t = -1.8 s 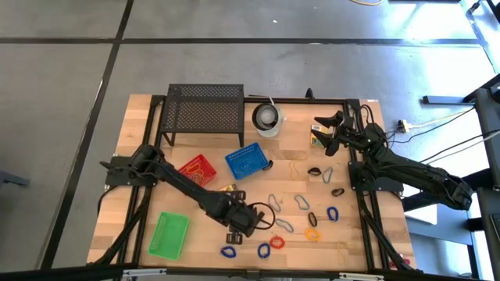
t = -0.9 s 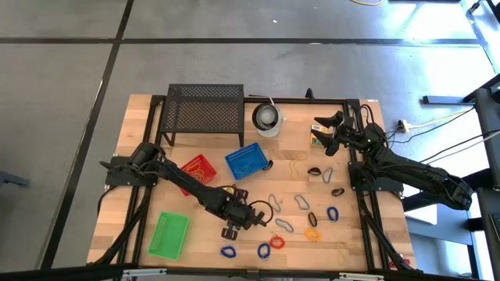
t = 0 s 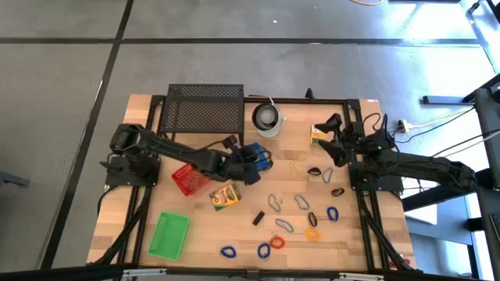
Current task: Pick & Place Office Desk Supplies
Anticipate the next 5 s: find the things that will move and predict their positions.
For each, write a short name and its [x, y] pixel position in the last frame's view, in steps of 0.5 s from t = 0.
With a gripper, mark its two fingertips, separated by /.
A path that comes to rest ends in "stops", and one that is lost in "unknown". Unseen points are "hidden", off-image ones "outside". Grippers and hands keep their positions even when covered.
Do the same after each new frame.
robot's left gripper: [253, 152]/[253, 152] [244, 153]/[244, 154] [242, 158]/[243, 160] [239, 164]/[243, 170] [221, 190]/[224, 197] [209, 195]/[212, 200] [212, 195]/[214, 200] [212, 195]/[214, 200] [217, 197]/[219, 202] [219, 197]/[221, 202] [223, 195]/[225, 200]
robot's right gripper: [317, 141]/[314, 126] [292, 155]/[290, 139] [275, 166]/[275, 149] [272, 166]/[273, 150] [255, 173]/[257, 158] [247, 184]/[253, 172] [247, 190]/[255, 179] [247, 196]/[254, 186] [243, 199]/[251, 190] [242, 201]/[249, 192] [245, 202]/[249, 195]

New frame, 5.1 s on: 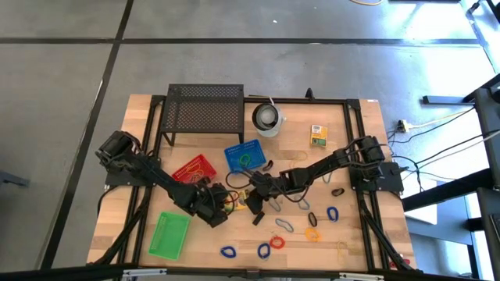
robot's left gripper: [223, 195]/[225, 200] [224, 196]/[226, 201] [226, 197]/[228, 202] [239, 200]/[240, 206] [237, 190]/[241, 202] [235, 192]/[239, 204] [227, 184]/[233, 196] stops
robot's right gripper: [245, 202]/[249, 196] [247, 199]/[248, 197] [247, 198]/[247, 198] [248, 200]/[248, 200] [249, 196]/[249, 196] [248, 191]/[248, 191] stops

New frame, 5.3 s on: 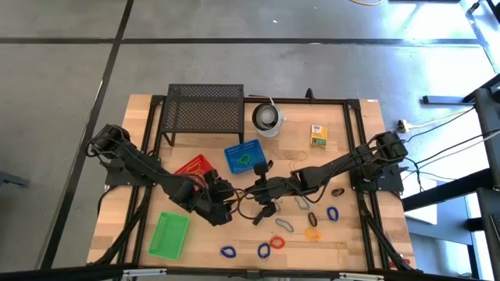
yellow crayon box: [228, 197] [227, 196] [227, 196] [224, 195] [219, 209] [182, 237] [168, 232] [169, 227] stops
robot's left gripper: [232, 187]/[236, 200] [234, 187]/[238, 198] [235, 193]/[236, 195] [235, 194]/[236, 195] [223, 201]/[223, 202] [179, 238]/[180, 239] [168, 226]/[169, 227] [170, 223]/[172, 224] [166, 225]/[170, 227] [170, 221]/[174, 223] [203, 189]/[207, 193]
robot's right gripper: [245, 190]/[245, 190] [245, 190]/[245, 190] [245, 190]/[245, 190] [248, 189]/[248, 181] [271, 179]/[272, 167] [274, 179]/[275, 167] [272, 176]/[274, 165] [272, 176]/[274, 165] [272, 176]/[274, 165] [269, 180]/[270, 168] [295, 171]/[298, 160]

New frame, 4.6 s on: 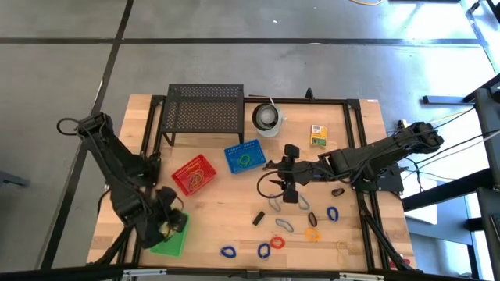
robot's left gripper: [180, 214]/[183, 216] [208, 187]/[212, 192] [222, 178]/[227, 186] [222, 177]/[227, 184] [223, 175]/[228, 182] [223, 174]/[228, 182] [240, 180]/[245, 189] [259, 185]/[263, 197] [266, 174]/[271, 187] [273, 176]/[275, 185] [273, 185]/[273, 185]
robot's right gripper: [270, 181]/[271, 169] [299, 168]/[302, 157] [313, 171]/[318, 163] [312, 171]/[316, 163] [312, 172]/[316, 166] [309, 168]/[310, 167] [272, 171]/[272, 171] [265, 183]/[265, 183] stops

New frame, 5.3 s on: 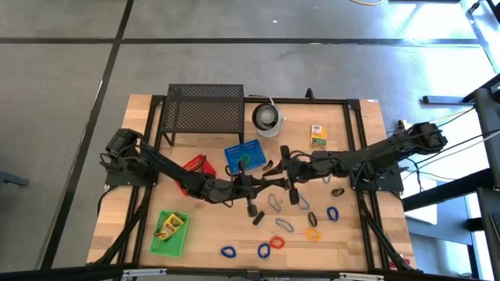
robot's left gripper: [271, 184]/[272, 185] [234, 171]/[234, 172] [190, 179]/[191, 179] [190, 179]/[192, 182] [190, 177]/[195, 182] [209, 173]/[213, 178] [228, 174]/[230, 180] [229, 174]/[230, 180] [229, 175]/[230, 181] [227, 179]/[229, 185] [228, 184]/[229, 190]
robot's right gripper: [263, 180]/[262, 174] [274, 173]/[275, 163] [275, 173]/[275, 164] [275, 173]/[275, 164] [275, 174]/[276, 165] [275, 176]/[276, 168] [272, 168]/[272, 160] [269, 169]/[269, 162] [269, 177]/[269, 169] [269, 175]/[269, 166] [270, 170]/[270, 170]

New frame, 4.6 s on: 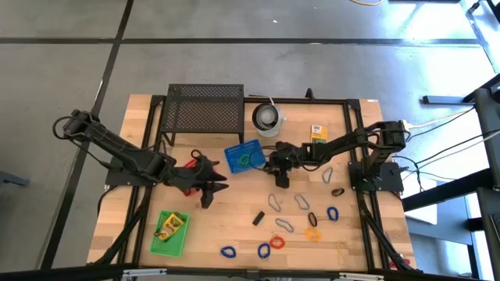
dark brown hair tie: [267, 166] [271, 172] [269, 177] [263, 182] [260, 184] [262, 182] [262, 183] [261, 183] [258, 177] hidden hidden
robot's left gripper: [227, 180]/[228, 186] [229, 185]/[230, 191] [238, 183]/[239, 193] [255, 184]/[257, 198] [260, 179]/[261, 192] [259, 177]/[260, 183] [261, 185]/[261, 185] [261, 186]/[261, 186] [258, 179]/[259, 179] [233, 167]/[233, 167] [197, 170]/[198, 170]
robot's right gripper: [269, 174]/[269, 166] [271, 172]/[271, 171] [271, 185]/[271, 185] [265, 187]/[265, 187] [264, 185]/[264, 185] [264, 187]/[264, 186] [264, 187]/[264, 186] [264, 186]/[263, 181] [272, 186]/[270, 175] [279, 164]/[280, 153] [281, 163]/[284, 153]

